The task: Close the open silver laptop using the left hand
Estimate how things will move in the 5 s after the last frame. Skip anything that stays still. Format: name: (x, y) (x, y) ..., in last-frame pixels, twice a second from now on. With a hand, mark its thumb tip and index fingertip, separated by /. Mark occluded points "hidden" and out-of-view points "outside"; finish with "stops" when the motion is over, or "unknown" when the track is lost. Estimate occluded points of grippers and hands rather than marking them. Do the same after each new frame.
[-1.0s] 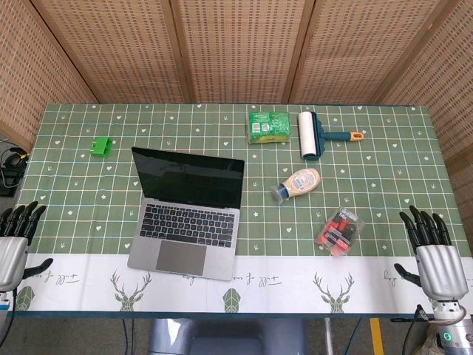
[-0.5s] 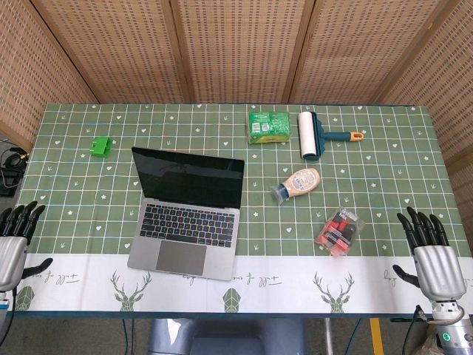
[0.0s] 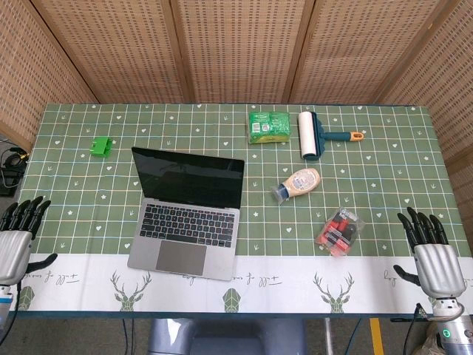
silver laptop: (187, 213) (187, 213) (187, 213) (187, 213) (187, 213) (186, 218) (185, 225) (184, 235) (182, 241) stops
left robot hand: (56, 255)/(50, 202) (89, 197)/(101, 163) (140, 155)/(160, 126) (174, 152)/(192, 129) (174, 157)/(190, 142) (178, 162)/(187, 159) (178, 174)/(185, 175) (180, 194)/(187, 197) (180, 218)/(185, 224) (181, 237)/(187, 241) (183, 248)/(188, 252)
right robot hand: (394, 266)/(398, 214) (401, 264)/(406, 212) (406, 262)/(413, 209) (410, 260)/(420, 207) (413, 259)/(423, 206) (412, 260)/(422, 208) (412, 261)/(421, 209) (409, 263)/(418, 210) (408, 266)/(416, 212) (407, 268)/(415, 214) (410, 268)/(419, 214)

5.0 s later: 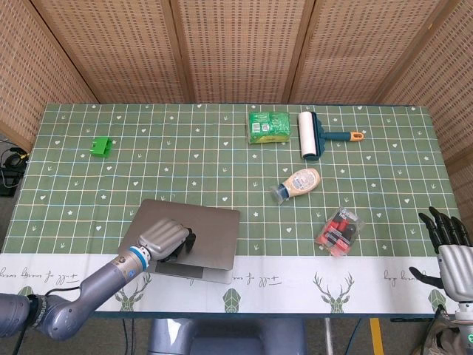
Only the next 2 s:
left robot hand: (183, 248)/(188, 252) (183, 256)/(188, 262) (183, 258)/(186, 263) (149, 246)/(158, 221) (104, 248)/(109, 200)
right robot hand: (410, 268)/(419, 214) (411, 268)/(421, 214) (412, 268)/(422, 214) (405, 270)/(411, 216) (398, 271)/(400, 217)

